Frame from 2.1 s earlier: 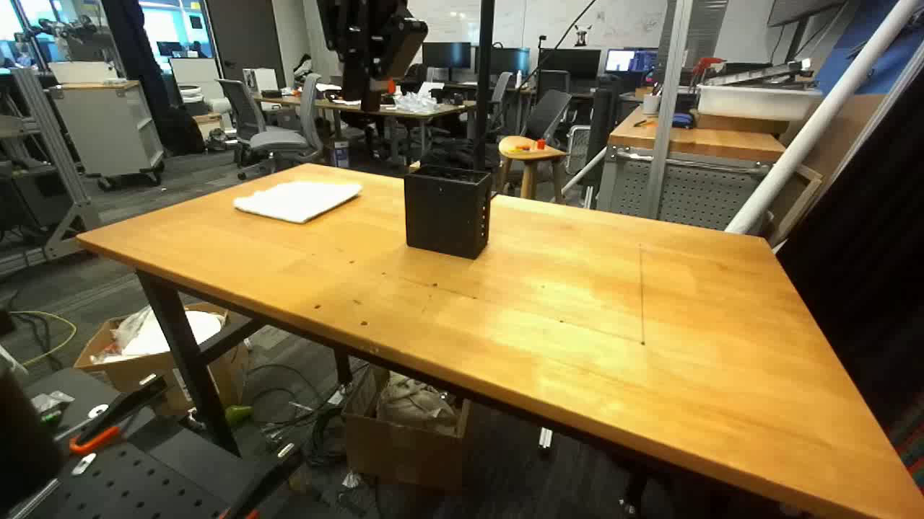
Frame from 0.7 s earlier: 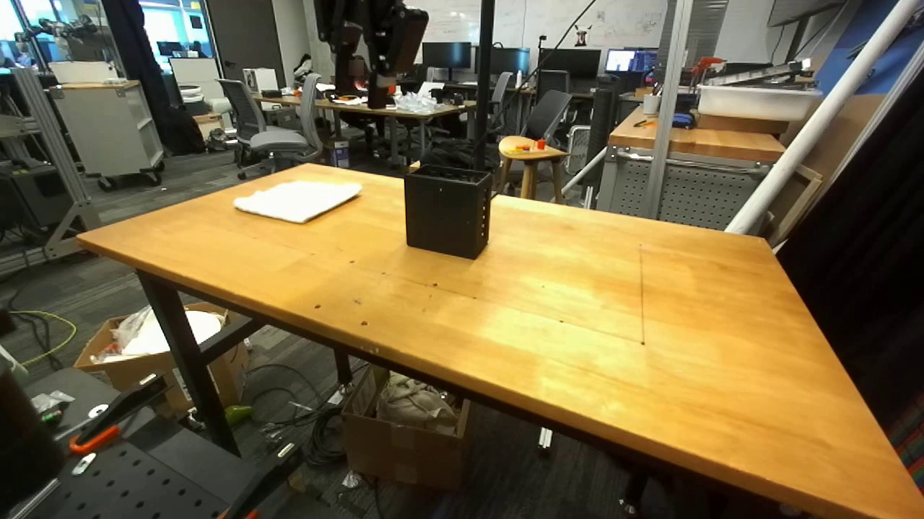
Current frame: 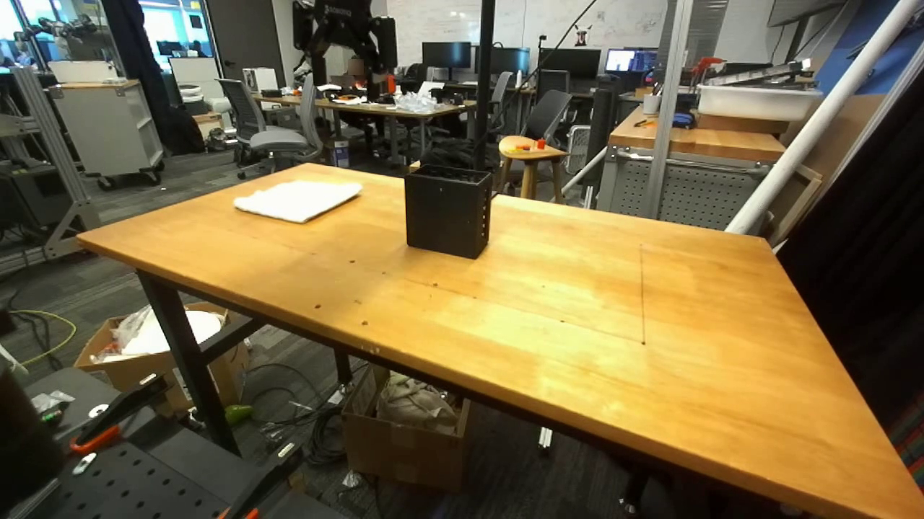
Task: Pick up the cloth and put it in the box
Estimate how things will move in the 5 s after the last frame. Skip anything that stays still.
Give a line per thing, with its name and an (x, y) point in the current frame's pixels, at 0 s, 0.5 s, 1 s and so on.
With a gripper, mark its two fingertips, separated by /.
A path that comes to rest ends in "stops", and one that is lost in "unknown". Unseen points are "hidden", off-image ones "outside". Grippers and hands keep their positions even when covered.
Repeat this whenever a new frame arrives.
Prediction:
white cloth: (297, 199) (297, 199) (297, 199) (297, 199) (297, 199) (295, 200) (294, 199) (298, 196) (309, 183) (338, 146) (377, 124)
gripper: (372, 101)/(323, 89) (343, 103)/(299, 100) (322, 123)/(281, 123) (320, 148)/(281, 147) (324, 175)/(287, 172) (315, 204)/(280, 201) (309, 210)/(287, 208) (301, 202)/(298, 202) (311, 179)/(311, 179) (339, 140)/(339, 140) (380, 119)/(380, 119)

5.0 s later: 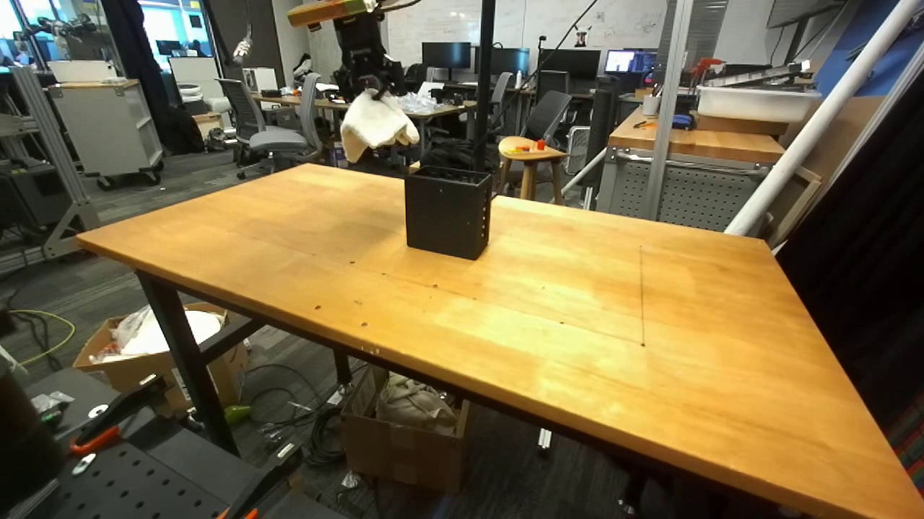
white cloth: (377, 124) (434, 126) (463, 137) (453, 160) (449, 179) stops
gripper: (380, 119)/(380, 119) (437, 117)/(437, 117) (466, 130)/(466, 130) (455, 155)/(455, 155) (447, 180)/(447, 180) (442, 192)/(442, 192) (444, 193)/(440, 192) (461, 189)/(430, 182) (479, 173)/(430, 169) (491, 140)/(446, 143) (474, 138)/(459, 140)

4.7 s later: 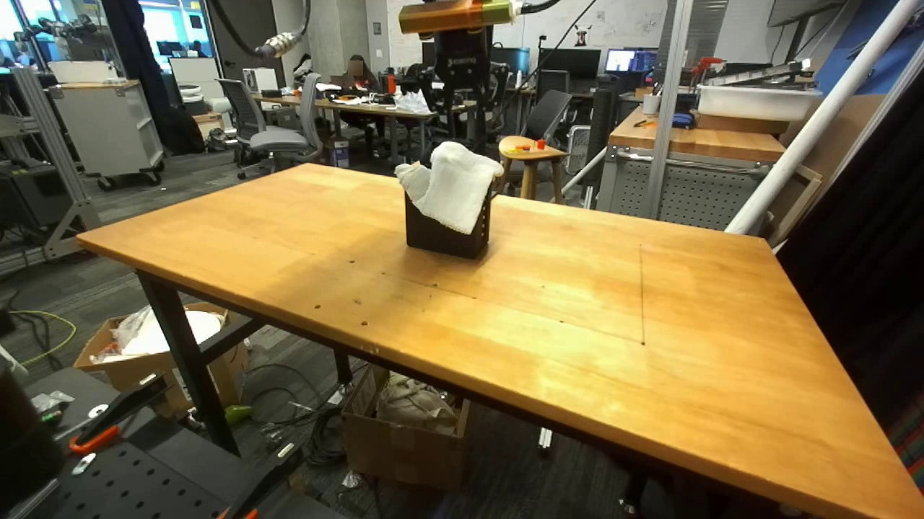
gripper: (486, 136)/(454, 138) (465, 143)/(463, 143) (462, 160)/(461, 160) (458, 177)/(457, 177) (457, 197)/(457, 197) (452, 208)/(451, 208) (450, 206)/(449, 206) (457, 171)/(456, 170) (468, 150)/(468, 150) (447, 152)/(447, 152) (426, 165)/(426, 165)

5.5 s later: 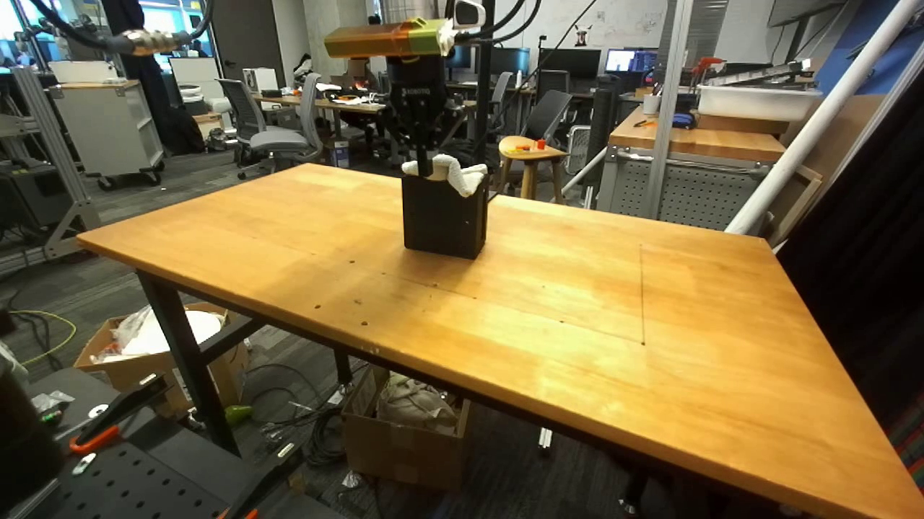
gripper: (428, 177)/(427, 177) (442, 171)/(441, 171) (464, 150)/(463, 150) (467, 152)/(466, 152) (466, 158)/(465, 158) (462, 170)/(461, 170) (461, 180)/(460, 180) (460, 191)/(459, 191) (452, 207)/(452, 207) stops

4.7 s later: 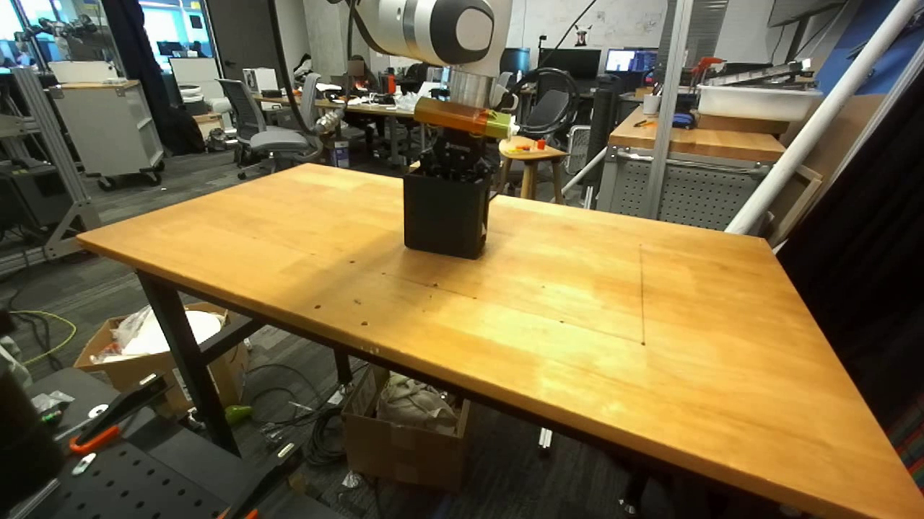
gripper: (448, 211)/(447, 211) (455, 206)/(455, 206) (469, 186)/(468, 186) (484, 171)/(483, 171) (483, 172)/(483, 172) (482, 182)/(481, 182) (477, 194)/(477, 194) (464, 199)/(463, 198) (457, 200)/(456, 200) (454, 209)/(453, 209) (444, 214)/(444, 214)

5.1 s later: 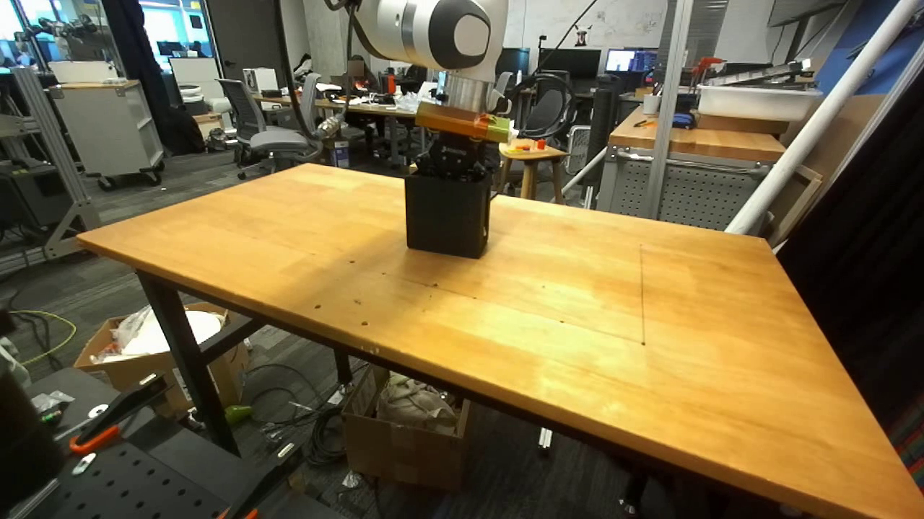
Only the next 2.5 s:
gripper: (444, 214)/(443, 214) (444, 216)/(443, 216) (452, 213)/(452, 213) (458, 189)/(457, 189) (478, 150)/(477, 150) (499, 113)/(484, 114)

